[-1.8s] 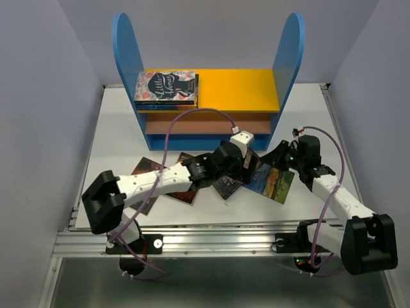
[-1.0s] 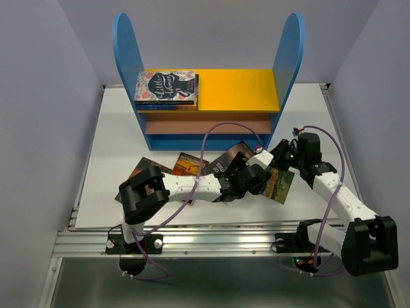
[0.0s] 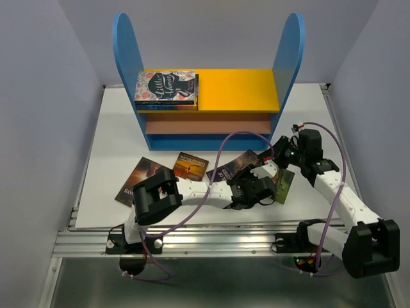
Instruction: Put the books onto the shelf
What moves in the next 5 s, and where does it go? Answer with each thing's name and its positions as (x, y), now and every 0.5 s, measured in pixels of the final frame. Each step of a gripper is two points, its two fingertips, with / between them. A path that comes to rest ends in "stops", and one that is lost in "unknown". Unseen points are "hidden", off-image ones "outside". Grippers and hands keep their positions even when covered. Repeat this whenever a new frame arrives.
dark A Tale of Two Cities book: (235, 169) (229, 151) (221, 99) (198, 61) (186, 63) (179, 72) (172, 80) (167, 86) stops
robot's left gripper: (239, 172)/(243, 175) (226, 153)/(230, 157) (224, 103)/(228, 109) (202, 64)/(203, 69) (191, 65)/(191, 71) (182, 81)/(182, 86) (176, 86)/(177, 91) (169, 81)/(170, 94) (170, 79)/(171, 103) (172, 81)/(174, 107) (174, 80)/(178, 107)
robot's right gripper: (258, 156)/(260, 157) (269, 134)/(286, 145) (270, 143)/(288, 153) (269, 141)/(286, 151) (269, 138)/(286, 148) (268, 138)/(286, 149) (268, 138)/(285, 149) (267, 139)/(284, 149) stops

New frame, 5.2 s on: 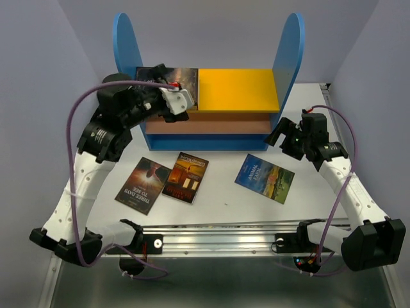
robot's left gripper: (175, 69)/(188, 98) (174, 104)/(196, 106) (158, 125)/(180, 118) (146, 121)/(166, 111) (144, 115)/(164, 105) (139, 114)/(159, 104) (137, 114)/(157, 105) (129, 115)/(149, 104) (126, 114)/(146, 103) (126, 114)/(147, 103) (134, 141)/(154, 131)
robot's right gripper: (264, 141)/(281, 150) (229, 146)/(248, 144) (217, 102)/(240, 97) (211, 92)/(234, 85) (201, 94)/(223, 85) (200, 92)/(222, 81) (199, 91)/(221, 81) (199, 91)/(221, 81) (199, 91)/(221, 80) (201, 86)/(224, 76) (241, 114)/(266, 112)

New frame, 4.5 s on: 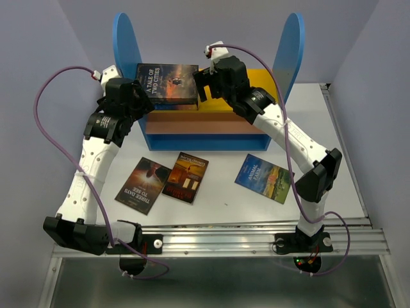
blue and green Animal Farm book: (265, 178) (265, 178) (265, 178) (265, 178) (265, 180) (262, 181) (257, 182) (257, 180) (257, 172) (254, 164) (250, 158)
robot's left gripper: (126, 114)/(147, 103) (134, 141)/(154, 131) (171, 175)/(189, 169) (212, 187)/(230, 188) (239, 190)/(250, 193) (243, 193)/(246, 193) (242, 193)/(244, 194) (241, 191)/(243, 191) (229, 175)/(245, 188) (236, 161)/(242, 183) (242, 159)/(244, 180)
robot's right gripper: (201, 86)/(224, 76) (241, 114)/(267, 112) (254, 164)/(276, 166) (277, 162)/(296, 172) (272, 160)/(289, 170) (262, 170)/(275, 178) (261, 166)/(266, 170) (264, 175)/(264, 175) (265, 164)/(265, 164) (261, 151)/(261, 151) (259, 144)/(259, 144)

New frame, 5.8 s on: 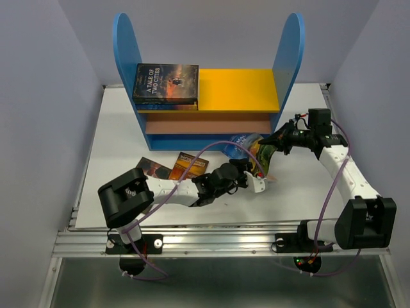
blue and green Animal Farm book: (251, 157) (255, 156) (254, 146) (249, 145) (251, 124) (230, 104) (203, 84) (179, 70) (170, 73) (168, 77) (167, 81)
robot's left gripper: (247, 159)/(249, 170) (253, 166)/(253, 166) (244, 153)/(245, 153) (239, 149)/(239, 149) (240, 131)/(240, 132) (227, 88)/(227, 89) (201, 56)/(201, 57) (181, 77)/(181, 78) (176, 83)/(176, 85) (171, 86)/(172, 88) (169, 86)/(172, 95)
robot's right gripper: (258, 142)/(258, 142) (258, 142)/(258, 142) (275, 126)/(290, 141) (300, 135)/(320, 151) (307, 144)/(327, 159) (305, 145)/(325, 160) (304, 145)/(324, 160) (301, 143)/(322, 158) (300, 144)/(320, 158) stops

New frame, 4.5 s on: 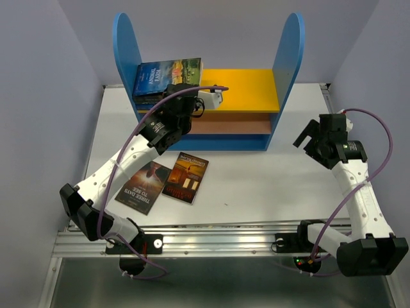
robot's left gripper: (171, 86)/(172, 87) (169, 87)/(172, 94) (165, 77)/(174, 101) (172, 72)/(185, 97) (181, 77)/(209, 85) (155, 113)/(180, 107) (150, 102)/(173, 93) (147, 97)/(170, 88) (147, 95)/(169, 86) (138, 98)/(161, 89) (138, 99)/(161, 90)
robot's right gripper: (299, 144)/(319, 158) (298, 145)/(319, 159) (296, 145)/(316, 159) (287, 148)/(308, 156) (244, 159)/(262, 155) (220, 110)/(243, 105) (206, 88)/(228, 81) (199, 87)/(221, 79) stops

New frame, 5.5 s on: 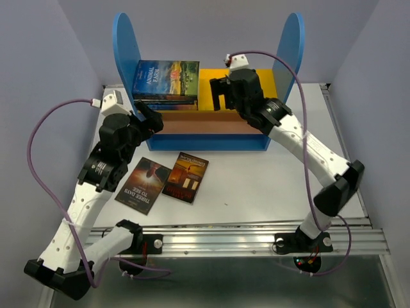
orange-brown book: (185, 178) (185, 178) (185, 178) (189, 179) (206, 182) (211, 179) (212, 175) (212, 172) (216, 172) (223, 167) (225, 170)
robot's left gripper: (140, 125)/(160, 115) (156, 172)/(174, 163) (166, 175)/(182, 166) (172, 175)/(184, 170) (192, 181)/(195, 180) (197, 177)/(199, 177) (201, 174)/(202, 174) (201, 176)/(202, 176) (189, 171)/(206, 168) (199, 165)/(219, 164) (218, 178)/(238, 186)
robot's right gripper: (217, 94)/(242, 88) (235, 152)/(257, 150) (220, 175)/(239, 174) (212, 176)/(230, 177) (209, 175)/(227, 180) (211, 175)/(227, 182) (210, 163)/(222, 169) (218, 170)/(221, 171) (222, 167)/(225, 167) (230, 164)/(232, 165) (230, 165)/(232, 167)

